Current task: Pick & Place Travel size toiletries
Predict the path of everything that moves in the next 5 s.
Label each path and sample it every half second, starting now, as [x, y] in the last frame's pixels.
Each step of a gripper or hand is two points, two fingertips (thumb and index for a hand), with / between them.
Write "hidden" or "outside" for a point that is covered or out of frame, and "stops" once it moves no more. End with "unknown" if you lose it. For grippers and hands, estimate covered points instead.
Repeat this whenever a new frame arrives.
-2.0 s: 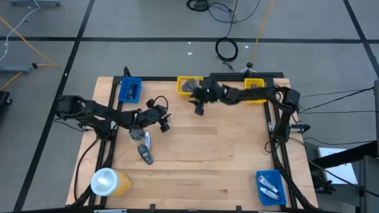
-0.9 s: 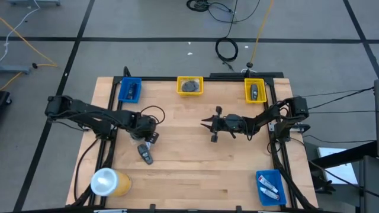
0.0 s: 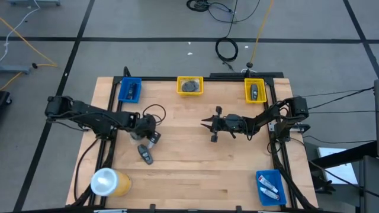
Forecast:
small white toothpaste tube: [151, 140] [167, 133] [170, 132] [170, 132] [172, 131] [183, 122] [200, 121] [207, 122] [209, 121] [214, 117] hidden
robot's left gripper: [154, 135]/[155, 135] [177, 120]/[177, 120] [172, 122]/[174, 125] [167, 129]/[172, 134] [172, 132]/[174, 133] [186, 121]/[186, 122] [206, 119]/[207, 120] [210, 121]/[210, 121] [210, 121]/[210, 122] [204, 116]/[205, 124] [192, 121]/[194, 130]
robot's right gripper: [200, 123]/[201, 120] [200, 123]/[201, 120] [200, 123]/[201, 120] [200, 123]/[201, 120] [200, 123]/[201, 120] [200, 124]/[201, 120] [197, 127]/[198, 119] [197, 127]/[197, 123] [197, 125]/[197, 125] [202, 120]/[202, 120] [220, 124]/[220, 124]

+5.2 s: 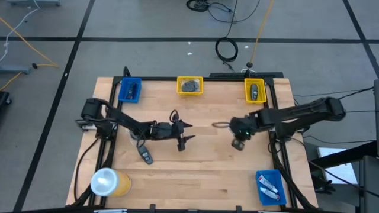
grey pad in clear wrapper: [137, 134] [137, 134] [137, 134] [137, 134] [137, 134] [137, 134] [137, 134] [137, 134] [137, 134] [140, 133] [156, 133]
robot's left gripper: [193, 125]/[195, 135] [195, 131]/[196, 140] [195, 130]/[197, 140] [195, 131]/[197, 140] [195, 133]/[197, 142] [191, 131]/[194, 140] [164, 115]/[169, 124] [137, 129]/[144, 135] [135, 132]/[141, 137] [140, 132]/[140, 132] [170, 132]/[170, 132]
robot's right gripper: [234, 137]/[234, 137] [268, 184]/[268, 184] [276, 196]/[276, 196] [275, 198]/[279, 196] [241, 183]/[242, 182] [202, 146]/[202, 143] [190, 139]/[191, 133] [189, 132]/[191, 125] stops

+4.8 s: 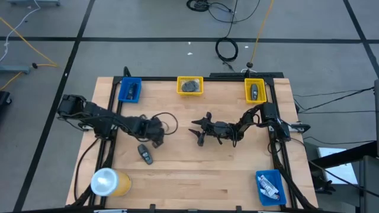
grey pad in clear wrapper: [146, 133] [171, 132] [185, 132] [189, 124] [193, 94] [189, 87] stops
human hand: outside outside outside outside outside [203, 211]/[205, 201] [206, 210]/[206, 199] [207, 209]/[206, 197] [208, 206]/[207, 193] [210, 206]/[209, 193] [211, 206]/[211, 194]
robot's left gripper: [154, 130]/[154, 130] [180, 133]/[180, 133] [185, 133]/[185, 133] [183, 126]/[183, 128] [178, 120]/[179, 126] [171, 113]/[174, 119] stops
robot's right gripper: [189, 128]/[191, 122] [194, 130]/[195, 123] [191, 134]/[189, 127] [190, 128]/[189, 127] [194, 91]/[194, 90] [190, 83]/[190, 82] [191, 85]/[191, 84] [192, 85]/[192, 83] [193, 88]/[193, 82] [192, 82]/[193, 75] [195, 80]/[195, 79]

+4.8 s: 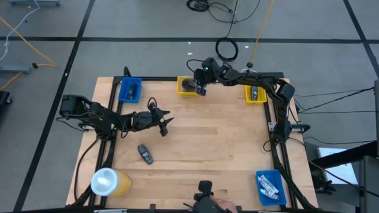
dark grey toiletry bottle: [145, 154] [145, 154] [145, 154] [145, 154] [145, 154] hidden hidden [145, 154] [145, 154] [145, 154] [155, 151]
robot's left gripper: [171, 112]/[174, 118] [171, 112]/[174, 118] [171, 112]/[174, 118] [171, 112]/[174, 118] [170, 116]/[173, 122] [162, 132]/[164, 139] [138, 160]/[142, 165] [135, 157]/[140, 160] [152, 151]/[156, 154] [156, 164]/[157, 170] [162, 147]/[161, 154]
robot's right gripper: [194, 80]/[194, 78] [194, 82]/[195, 78] [190, 81]/[191, 77] [189, 82]/[189, 81] [189, 97]/[189, 97] [207, 129]/[207, 128] [210, 136]/[210, 136] stops

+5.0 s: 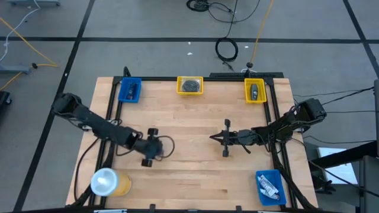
dark grey toiletry bottle: [155, 151] [154, 149] [155, 149] [179, 146] [194, 145] [204, 144] [204, 144] [206, 142] [219, 128] [242, 101] hidden
robot's left gripper: [162, 147]/[161, 154] [155, 140]/[152, 152] [151, 143]/[149, 152] [176, 142]/[176, 149] [195, 138]/[196, 146] [202, 140]/[202, 148] [202, 139]/[203, 146] [200, 141]/[199, 152] [180, 124]/[183, 136] [183, 133]/[186, 144] [184, 133]/[186, 144]
robot's right gripper: [209, 137]/[209, 137] [210, 137]/[210, 137] [210, 137]/[210, 137] [209, 147]/[208, 142] [208, 150]/[208, 138] [205, 151]/[204, 140] [204, 148]/[203, 140] [205, 148]/[205, 140] [213, 136]/[215, 128] [238, 104]/[244, 101] [248, 89]/[255, 88]

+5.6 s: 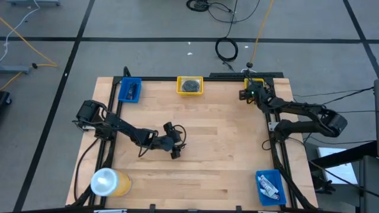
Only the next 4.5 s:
robot's left gripper: [183, 133]/[186, 144] [183, 133]/[186, 144] [183, 133]/[186, 144] [183, 133]/[187, 144] [184, 133]/[187, 144] [187, 130]/[191, 140] [187, 129]/[191, 139] [188, 130]/[190, 138] [175, 130]/[175, 130] [158, 123]/[158, 124]
robot's right gripper: [247, 87]/[255, 87] [236, 89]/[244, 86] [225, 122]/[225, 116] [237, 127]/[237, 127] [239, 120]/[239, 120] [237, 120]/[237, 120] [237, 122]/[237, 121] [238, 133]/[238, 133] stops

